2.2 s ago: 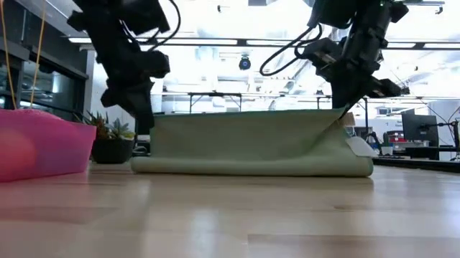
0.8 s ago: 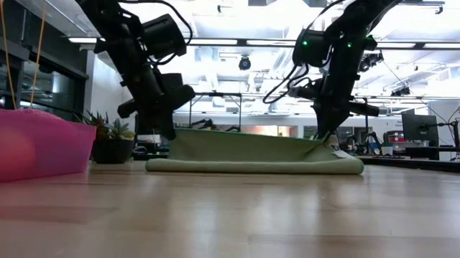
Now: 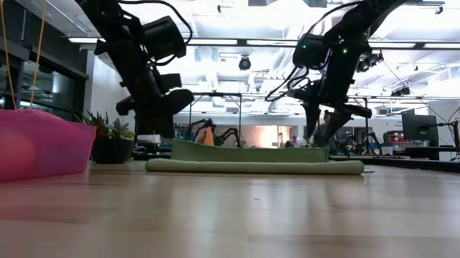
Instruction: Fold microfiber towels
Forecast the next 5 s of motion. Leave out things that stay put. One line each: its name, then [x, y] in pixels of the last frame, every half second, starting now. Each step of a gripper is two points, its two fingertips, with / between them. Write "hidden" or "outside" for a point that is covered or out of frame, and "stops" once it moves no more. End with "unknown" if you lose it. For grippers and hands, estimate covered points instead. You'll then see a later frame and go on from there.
robot's left gripper: [168, 137]/[173, 137] [161, 139]/[168, 140] [171, 127]/[178, 123] [157, 133]/[154, 133] [171, 148]/[165, 150] [159, 160]/[149, 162] [154, 172]/[144, 175] [150, 174]/[149, 174] [149, 174]/[149, 174] [146, 175]/[146, 175] [131, 149]/[131, 149]
robot's right gripper: [310, 137]/[324, 140] [316, 133]/[331, 136] [357, 137]/[366, 138] [352, 97]/[354, 104] [350, 97]/[354, 104] [349, 96]/[353, 104] [350, 96]/[352, 105] [356, 137]/[342, 139] [364, 176]/[348, 172] [359, 174]/[358, 174] [372, 141]/[372, 141]

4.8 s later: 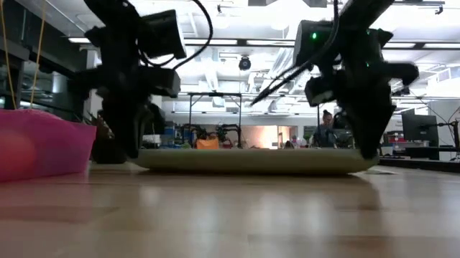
green microfiber towel: [253, 161] [253, 150] [257, 152] [255, 153] [254, 156] [254, 159] [253, 162] stops
robot's left gripper: [134, 160]/[134, 160] [140, 142]/[140, 142] [162, 141]/[162, 141] [169, 139]/[169, 139] [172, 140]/[172, 140] [176, 148]/[176, 148] [174, 145]/[176, 146] [176, 125]/[179, 126] [180, 137]/[181, 135] [167, 169]/[167, 169] [162, 167]/[162, 167]
robot's right gripper: [372, 161]/[372, 161] [357, 130]/[357, 130] [347, 135]/[347, 135] [343, 138]/[343, 138] [345, 151]/[345, 151] [342, 151]/[342, 151] [333, 149]/[339, 148] [329, 122]/[336, 120] [338, 112]/[347, 126] [325, 118]/[332, 129] [331, 121]/[340, 131]

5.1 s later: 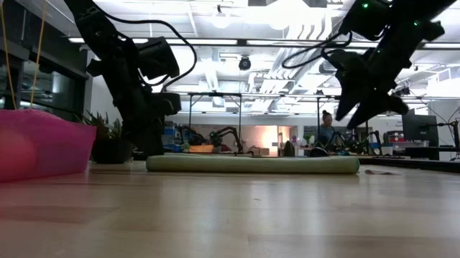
green microfiber towel: [253, 164] [253, 164] [253, 164] [253, 164] [253, 164] [273, 162] [314, 156] [344, 149] [321, 149] [298, 148] [284, 148]
robot's left gripper: [161, 167]/[161, 167] [162, 166]/[162, 166] [162, 166]/[162, 166] [163, 166]/[163, 166] [164, 165]/[164, 165] [169, 162]/[169, 162] [204, 133]/[204, 133] [210, 131]/[210, 131] [202, 168]/[202, 168] [213, 166]/[213, 166] [216, 164]/[216, 164]
robot's right gripper: [336, 120]/[346, 128] [347, 133]/[366, 144] [331, 144]/[353, 158] [327, 161]/[350, 173] [322, 159]/[341, 171] [336, 163]/[339, 165] [401, 145]/[401, 145] [387, 122]/[387, 122] [345, 115]/[346, 115] [307, 118]/[307, 118] [287, 127]/[287, 127]

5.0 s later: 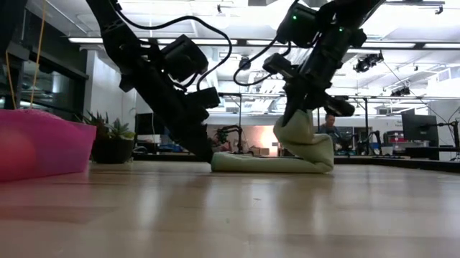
green microfiber towel: [284, 148] [280, 149] [275, 153] [275, 153] [275, 153] [275, 153] [273, 153] [270, 153] stops
robot's left gripper: [216, 164]/[216, 164] [217, 163]/[217, 163] [217, 163]/[217, 163] [210, 141]/[210, 141] [248, 113]/[248, 113] [258, 115]/[260, 115] [213, 160]/[212, 161] [233, 107]/[233, 107] [253, 127]/[252, 128] [256, 136]/[253, 139] [254, 138]/[249, 143]
robot's right gripper: [287, 127]/[287, 127] [263, 112]/[273, 121] [246, 80]/[258, 97] [280, 77]/[292, 91] [283, 80]/[295, 94] stops

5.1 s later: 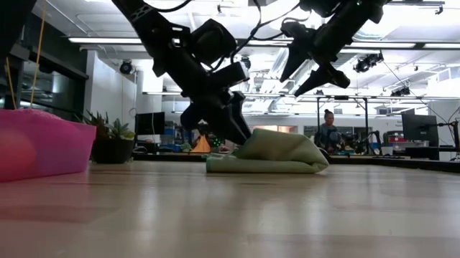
green microfiber towel: [270, 154] [270, 153] [270, 153] [266, 152] [260, 150] [242, 146] [230, 144] [226, 145] [224, 146] [222, 146] [218, 147]
robot's left gripper: [252, 138]/[248, 143] [263, 131]/[259, 136] [257, 138]/[255, 145] [258, 151]/[256, 158] [255, 129]/[255, 130] [232, 114]/[232, 114] [217, 119]/[217, 119] [210, 121]/[210, 121] [211, 121]/[211, 121] [210, 122]/[210, 122] [193, 126]/[193, 126]
robot's right gripper: [282, 83]/[295, 95] [282, 84]/[295, 95] [282, 84]/[295, 95] [282, 84]/[295, 95] [282, 84]/[295, 95] [283, 84]/[295, 95] [279, 87]/[290, 99] [251, 124]/[252, 125] [234, 154]/[234, 154] [240, 165]/[240, 165] [243, 167]/[243, 167]

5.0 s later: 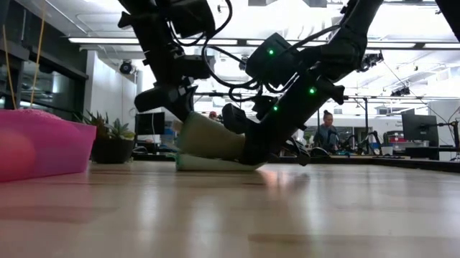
green microfiber towel: [218, 147] [217, 149] [216, 151] [217, 152] [221, 150] [222, 154] [222, 156] [222, 157] [219, 158] stops
robot's left gripper: [193, 126]/[193, 126] [182, 133]/[182, 133] [181, 146]/[181, 146] [185, 146]/[183, 148] [192, 131]/[187, 137] [186, 109]/[181, 112] [221, 93]/[221, 93] [219, 156]/[219, 156] [210, 158]/[210, 158] [211, 94]/[211, 93] [202, 129]/[209, 120]
robot's right gripper: [243, 167]/[243, 167] [244, 168]/[244, 168] [243, 166]/[243, 166] [245, 162]/[245, 162] [267, 140]/[267, 140] [305, 115]/[305, 115] [292, 121]/[292, 121] [258, 147]/[258, 147] [260, 155]/[260, 155] [262, 115]/[262, 115] [265, 118]/[265, 118]

